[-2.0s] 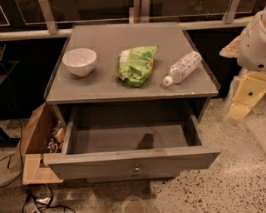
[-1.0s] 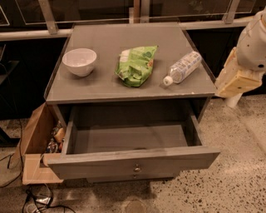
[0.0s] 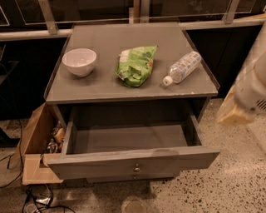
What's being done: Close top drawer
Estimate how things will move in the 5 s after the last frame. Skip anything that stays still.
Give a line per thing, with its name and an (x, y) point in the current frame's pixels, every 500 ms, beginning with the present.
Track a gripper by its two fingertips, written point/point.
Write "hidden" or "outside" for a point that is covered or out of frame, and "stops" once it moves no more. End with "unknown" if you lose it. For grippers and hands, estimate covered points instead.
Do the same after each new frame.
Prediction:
gray wooden top drawer: (133, 140) (133, 140) (133, 140) (133, 140) (133, 140) (133, 140) (133, 138) (132, 133) (132, 131) stops
robot gripper with yellow fingers: (218, 123)/(218, 115) (209, 142)/(211, 133) (197, 152)/(199, 144) (196, 154)/(198, 146) (194, 162)/(195, 154) (190, 168)/(192, 160) (187, 163)/(189, 156) (182, 154)/(184, 147) (181, 150)/(183, 144) (181, 151)/(183, 144) (182, 163)/(184, 134)

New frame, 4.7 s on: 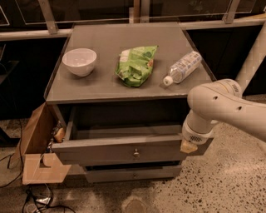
gray wooden top drawer: (132, 131) (132, 126) (131, 122) (131, 121) (131, 121) (131, 121) (131, 121) (131, 120) stops
robot gripper with yellow fingers: (181, 151)/(183, 144) (183, 167)/(184, 128) (183, 170)/(185, 125) (182, 163)/(184, 130) (181, 152)/(183, 134) (179, 142)/(181, 135) (175, 136)/(177, 131) (174, 134)/(176, 128) (173, 131)/(175, 126) (173, 132)/(175, 125) (173, 142)/(176, 117)

